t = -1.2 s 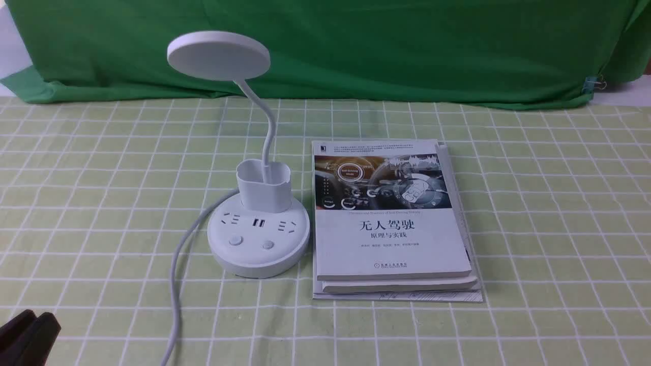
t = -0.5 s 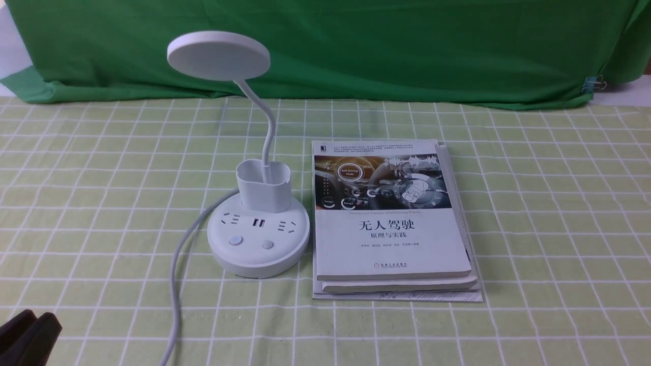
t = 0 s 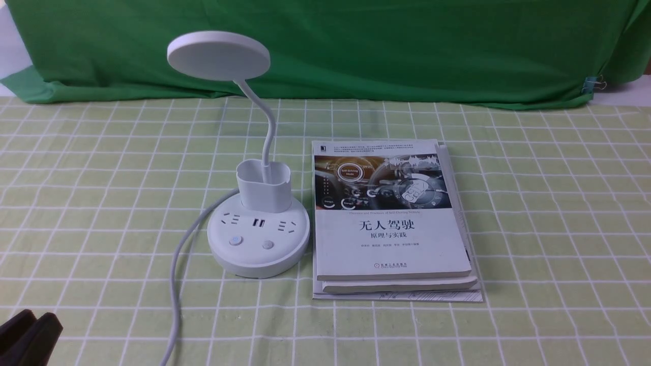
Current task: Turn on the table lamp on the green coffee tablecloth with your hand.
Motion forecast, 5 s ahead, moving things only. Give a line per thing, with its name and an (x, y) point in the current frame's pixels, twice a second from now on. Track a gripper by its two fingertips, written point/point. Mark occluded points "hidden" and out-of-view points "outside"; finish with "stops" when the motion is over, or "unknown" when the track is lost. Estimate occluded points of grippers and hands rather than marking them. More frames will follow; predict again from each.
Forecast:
robot's left gripper: (35, 321)/(52, 324) (34, 320)/(53, 324) (34, 320)/(54, 324) (29, 315)/(51, 320) outside outside (59, 200)/(85, 202) (216, 235)/(230, 239) (265, 234)/(267, 235) (272, 239)/(273, 239) (267, 232)/(268, 233)

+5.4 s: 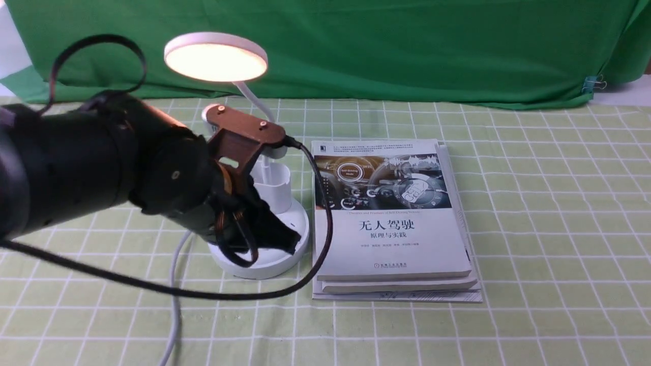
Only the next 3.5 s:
robot's left gripper: (259, 230)/(260, 231) (148, 300)/(151, 301) (112, 323)/(114, 324) (112, 322)/(114, 323) (78, 319)/(81, 320) (44, 329)/(47, 329) stops

